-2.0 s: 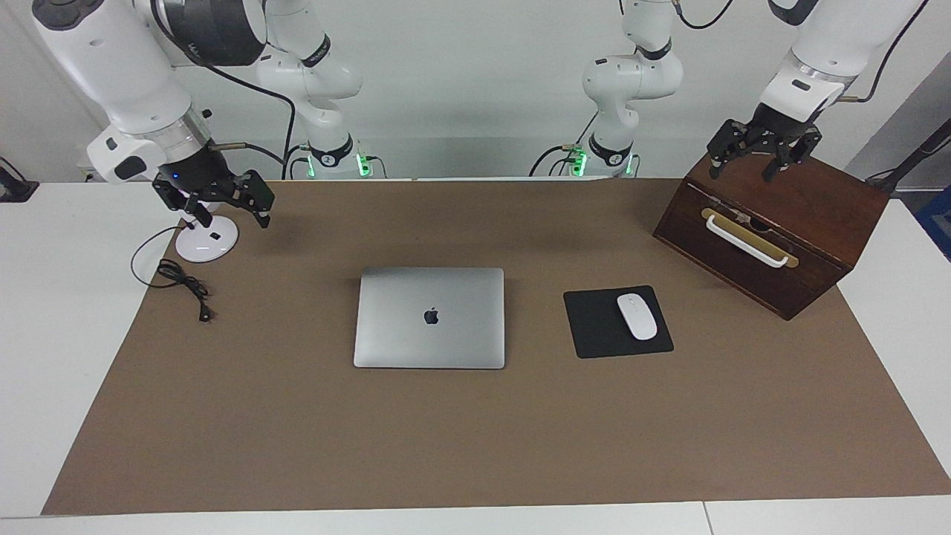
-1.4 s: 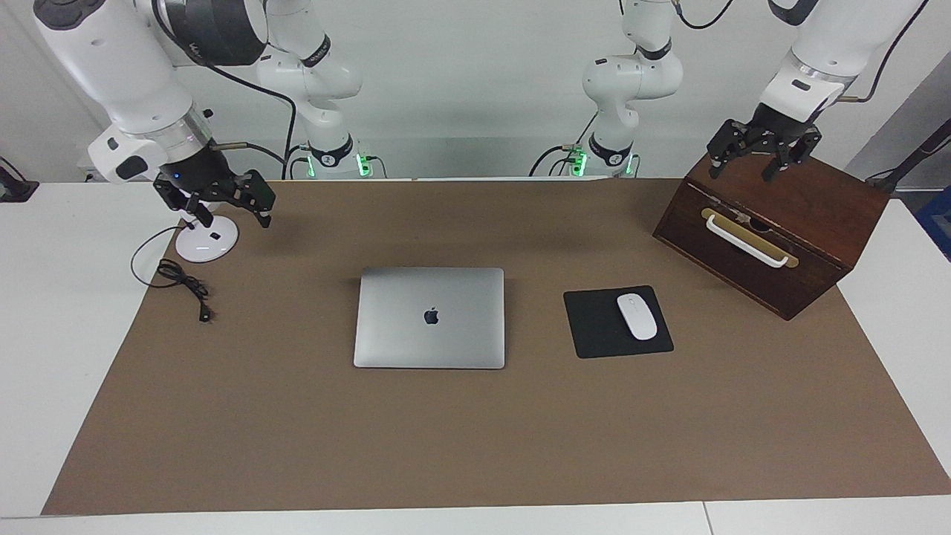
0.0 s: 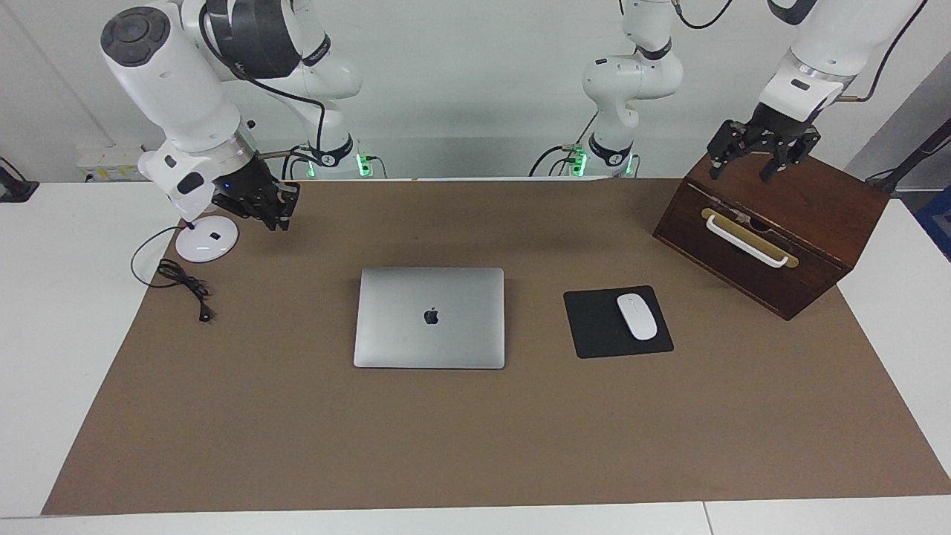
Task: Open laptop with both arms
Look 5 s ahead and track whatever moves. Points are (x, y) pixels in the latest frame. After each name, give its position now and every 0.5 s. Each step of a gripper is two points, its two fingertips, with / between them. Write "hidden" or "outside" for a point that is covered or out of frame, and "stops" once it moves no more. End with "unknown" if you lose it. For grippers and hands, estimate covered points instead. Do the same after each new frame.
robot's left gripper: (716, 174)/(764, 176) (732, 180)/(739, 181) (729, 203)/(730, 203) (686, 222)/(686, 222) (624, 245)/(625, 245) (561, 263)/(561, 264) (520, 274)/(520, 274) (507, 280)/(508, 281) (499, 289)/(500, 290) stops
robot's right gripper: (274, 226)/(285, 226) (301, 227)/(317, 229) (327, 229)/(354, 238) (360, 236)/(384, 253) (393, 235)/(411, 256) (420, 244)/(435, 263) (418, 261)/(431, 280) stops

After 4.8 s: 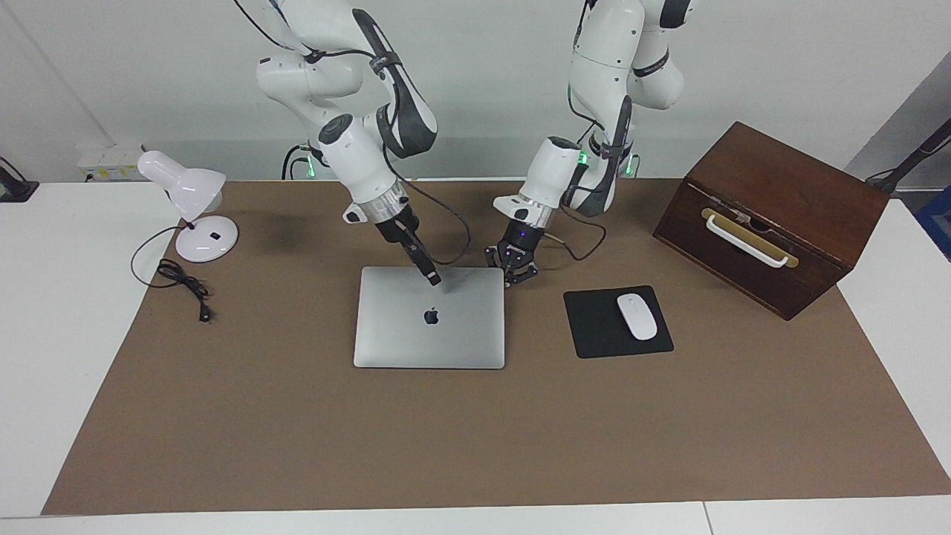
robot's right gripper: (423, 263)/(436, 282) (426, 263)/(438, 281) (429, 261)/(442, 280) (433, 267)/(446, 285) (430, 277)/(443, 293) (435, 284)/(448, 298) (429, 298)/(443, 309) (424, 316)/(438, 326) (413, 328)/(427, 337) stops

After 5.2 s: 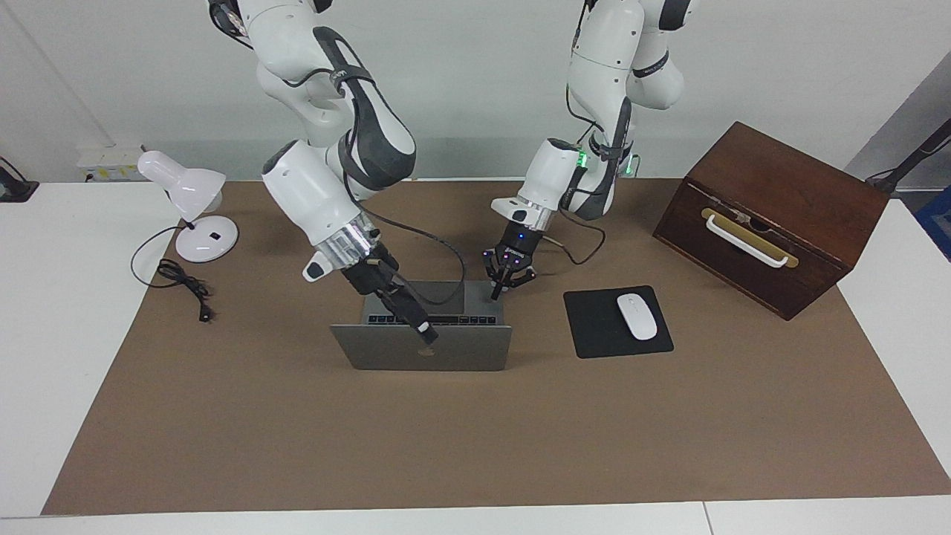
robot's left gripper: (494, 300)/(494, 300) (493, 298)/(493, 299) (504, 281)/(504, 281) (513, 255)/(527, 260) (541, 225)/(586, 234) (595, 196)/(641, 201) (659, 191)/(702, 188) (715, 178)/(756, 170) (711, 187)/(754, 180) (716, 189)/(761, 185) (722, 190)/(768, 187)
robot's right gripper: (415, 328)/(432, 339) (390, 283)/(420, 292) (346, 245)/(389, 251) (291, 239)/(341, 233) (274, 231)/(324, 224) (247, 222)/(298, 216) (217, 210)/(270, 206) (226, 213)/(278, 208) stops

